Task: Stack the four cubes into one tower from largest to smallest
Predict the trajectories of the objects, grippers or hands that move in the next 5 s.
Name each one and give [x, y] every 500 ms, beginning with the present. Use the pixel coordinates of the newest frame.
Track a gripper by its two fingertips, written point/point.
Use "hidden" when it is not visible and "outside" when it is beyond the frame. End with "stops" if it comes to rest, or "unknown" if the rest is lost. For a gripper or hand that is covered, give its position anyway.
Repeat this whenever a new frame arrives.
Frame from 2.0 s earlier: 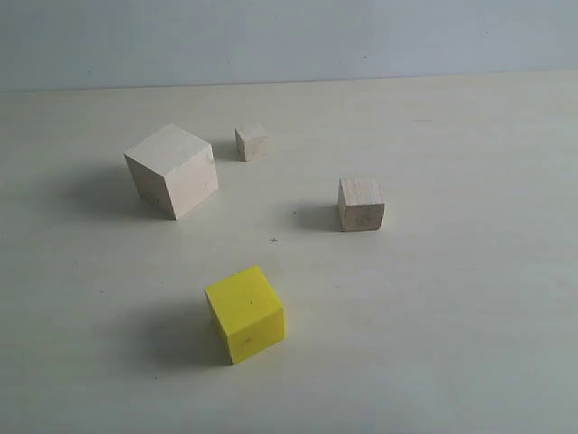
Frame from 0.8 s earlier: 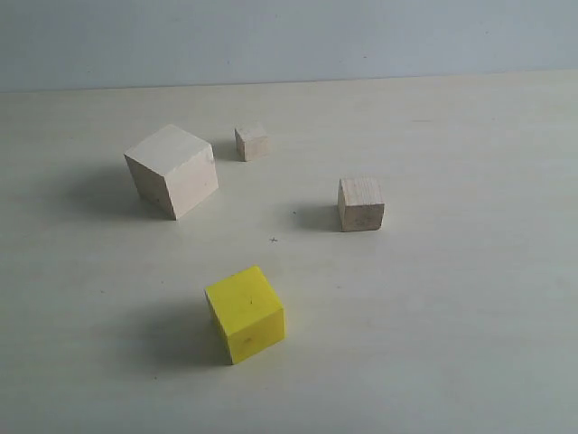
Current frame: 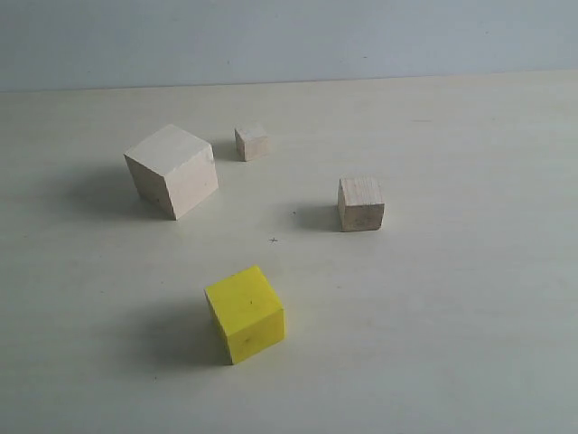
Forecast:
robot's left gripper: outside outside outside [32, 60]/[32, 60] [42, 62]/[43, 63] [120, 84]/[121, 84] [119, 86]/[120, 87] [122, 116]/[123, 116] [125, 127]/[126, 128] [123, 129]/[123, 129] [118, 128]/[118, 128]
robot's right gripper: outside outside outside [470, 108]/[470, 108] [442, 79]/[442, 79] [437, 107]/[438, 107] [345, 217]/[346, 217] [272, 229]/[303, 224] [223, 278]/[284, 263] [210, 271]/[272, 249] [214, 277]/[276, 254]

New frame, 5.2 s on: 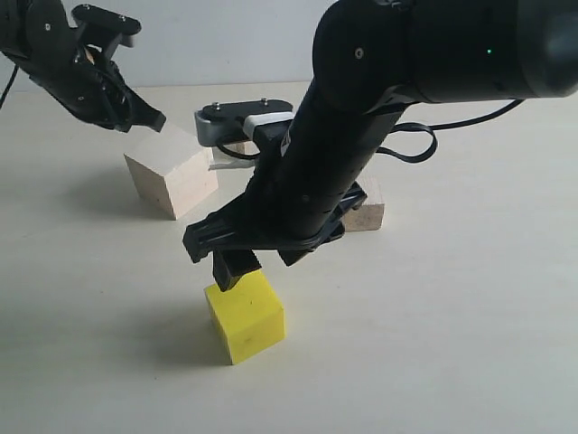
large wooden cube: [172, 171] [172, 171] [182, 176] [205, 185] [218, 191] [229, 196] [241, 197] stops
robot's left gripper: [129, 128]/[129, 128] [149, 138]/[149, 139] [167, 157]/[167, 157] [180, 182]/[181, 183] [179, 214]/[179, 214] [199, 215]/[199, 215] [200, 207]/[200, 207] [210, 186]/[211, 186] [186, 186]/[187, 186] [148, 137]/[148, 137] [129, 156]/[130, 156]
robot's right gripper: [217, 283]/[280, 260] [217, 282]/[281, 261] [215, 280]/[279, 259] [209, 268]/[272, 249] [219, 249]/[281, 226] [223, 250]/[285, 228] [229, 259]/[290, 236] [232, 264]/[294, 240] [230, 265]/[292, 242] [212, 312]/[275, 285] [201, 306]/[267, 278]

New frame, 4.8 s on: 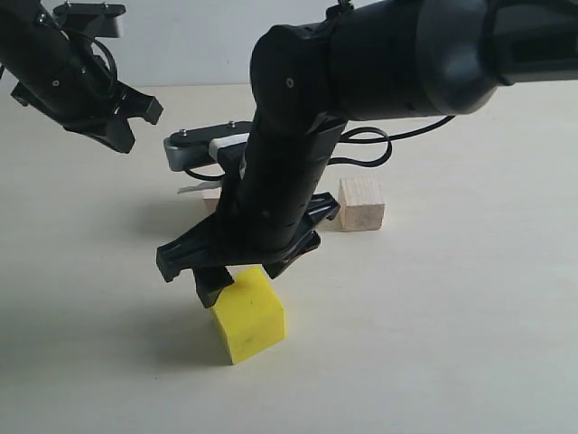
yellow cube: [245, 314] [245, 314] [245, 314] [261, 325] [339, 183] [356, 118] [309, 112] [267, 113] [248, 140] [245, 143] [241, 141]
robot's left gripper: [130, 148]/[131, 148] [128, 151]/[129, 151] [128, 150]/[128, 150] [128, 150]/[128, 150] [124, 155]/[124, 155] [101, 126]/[102, 126] [61, 98]/[61, 98] [36, 92]/[36, 93] [23, 77]/[24, 77] stops
robot's right gripper: [201, 301]/[265, 274] [202, 313]/[270, 284] [206, 333]/[271, 306] [225, 340]/[282, 311] [304, 199]/[354, 161] [337, 133]/[375, 96] [281, 104]/[304, 66] [261, 131]/[277, 92] [253, 162]/[258, 116] [250, 171]/[248, 125] [241, 161]/[243, 116]

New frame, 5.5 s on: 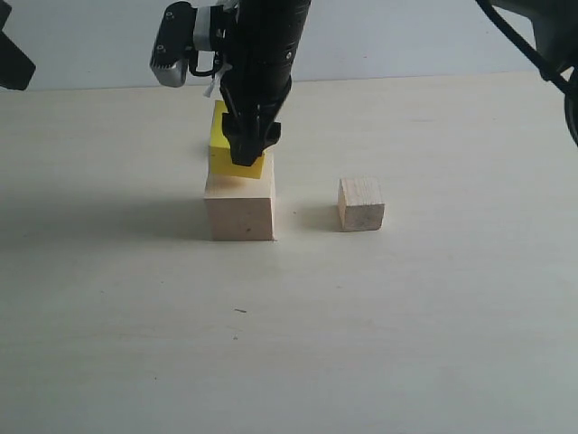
yellow cube: [238, 139] [237, 139] [236, 140] [238, 144] [242, 151] [240, 156] stops
robot's right gripper: [241, 162]/[245, 117] [240, 162]/[245, 118] [240, 162]/[245, 118] [238, 162]/[244, 118] [241, 173]/[246, 130] [241, 173]/[247, 130] [241, 175]/[247, 128] [250, 168]/[257, 120] [247, 166]/[256, 119] [246, 152]/[258, 104] [247, 73]/[254, 64]

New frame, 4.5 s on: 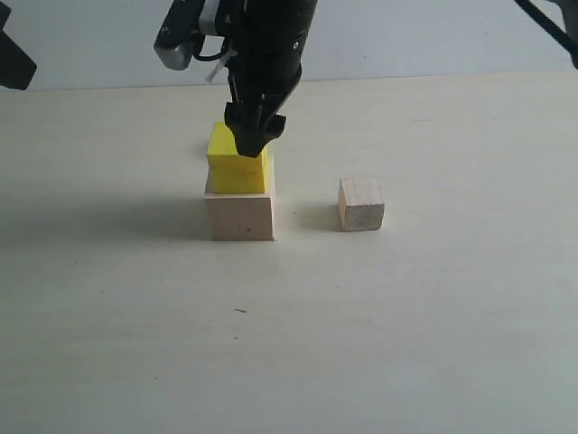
medium wooden cube: [360, 204] [360, 204] [360, 204] [360, 204] [360, 204] [360, 204] [360, 204] [359, 203] [358, 201] [357, 199] [362, 154]
robot's left gripper: [25, 77]/[26, 77] [26, 76]/[26, 76] [26, 74]/[27, 75] [65, 67]/[66, 67] [88, 90]/[88, 90] [88, 90]/[88, 90] [86, 99]/[87, 99] stops
robot's right gripper: [246, 152]/[258, 104] [247, 73]/[254, 64] [288, 44]/[289, 44] [359, 141]/[359, 140] [350, 160]/[385, 148] [339, 196]/[389, 187] [342, 187]/[393, 182] [331, 177]/[380, 176] [331, 198]/[379, 196] [330, 190]/[372, 187] [342, 194]/[384, 185]

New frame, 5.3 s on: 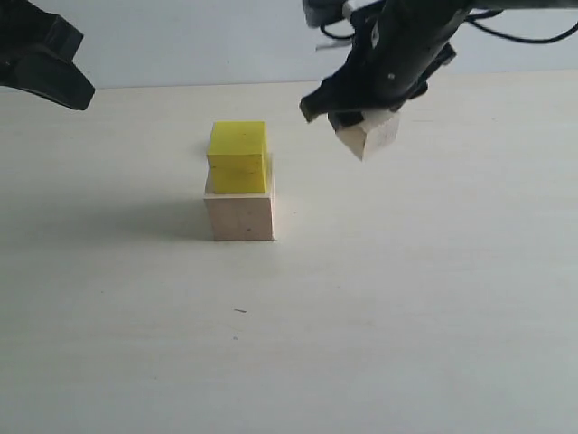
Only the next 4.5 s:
medium wooden cube: [366, 127] [359, 69] [359, 84] [310, 5] [235, 60] [238, 99] [236, 99] [237, 111] stops
robot's left gripper: [86, 99]/[87, 100] [80, 101]/[80, 102] [83, 129]/[83, 129] [85, 128]/[85, 128] [86, 129]/[86, 129] [90, 128]/[90, 128] [91, 126]/[91, 126] stops
robot's right gripper: [334, 124]/[376, 106] [321, 41]/[362, 28] [322, 69]/[364, 59] outside [197, 47]/[254, 49] [206, 87]/[260, 92] [207, 84]/[260, 94] [210, 98]/[262, 107] stops

